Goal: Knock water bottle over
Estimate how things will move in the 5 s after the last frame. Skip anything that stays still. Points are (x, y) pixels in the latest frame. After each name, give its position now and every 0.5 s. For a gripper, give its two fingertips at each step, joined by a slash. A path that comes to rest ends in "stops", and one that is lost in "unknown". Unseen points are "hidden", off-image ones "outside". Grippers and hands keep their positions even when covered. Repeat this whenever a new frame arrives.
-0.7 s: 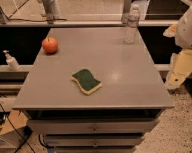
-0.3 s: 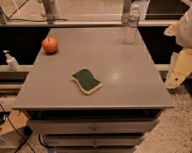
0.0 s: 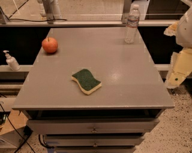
robot gripper with yellow fingers: (169, 86)/(166, 33) (164, 80)/(164, 30) (159, 75)/(163, 26) (150, 63)/(160, 20) (144, 57)/(157, 18) (139, 53)/(155, 17) (134, 50)/(153, 17) (128, 41)/(152, 13) (126, 36)/(148, 13) (124, 34)/(144, 16) (122, 33)/(139, 19)

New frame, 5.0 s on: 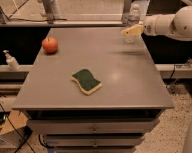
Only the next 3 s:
clear plastic water bottle: (132, 25) (131, 25) (128, 26) (125, 28) (122, 34) (120, 42) (119, 50)
robot gripper with yellow fingers: (122, 33)/(139, 19) (122, 29)/(130, 21) (120, 29)/(125, 23) (119, 32)/(122, 24) (118, 38)/(118, 30) (117, 47)/(115, 38) (116, 56)/(112, 47)

